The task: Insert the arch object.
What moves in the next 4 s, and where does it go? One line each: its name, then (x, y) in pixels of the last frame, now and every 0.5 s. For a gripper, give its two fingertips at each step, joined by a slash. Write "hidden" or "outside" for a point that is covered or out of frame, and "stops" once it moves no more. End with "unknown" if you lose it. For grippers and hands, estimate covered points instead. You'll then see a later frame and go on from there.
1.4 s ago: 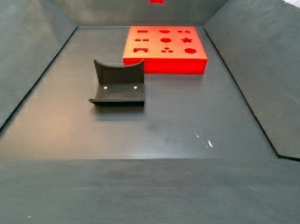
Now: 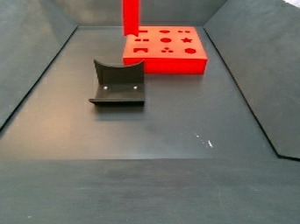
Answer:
red arch peg: (131, 17) (140, 21) (139, 21) (141, 21) (141, 23) (142, 24) (141, 25) (140, 26) (141, 29)
robot gripper: outside outside outside outside outside outside (131, 6)/(151, 6) (130, 10)/(149, 10) (131, 19)/(150, 20)

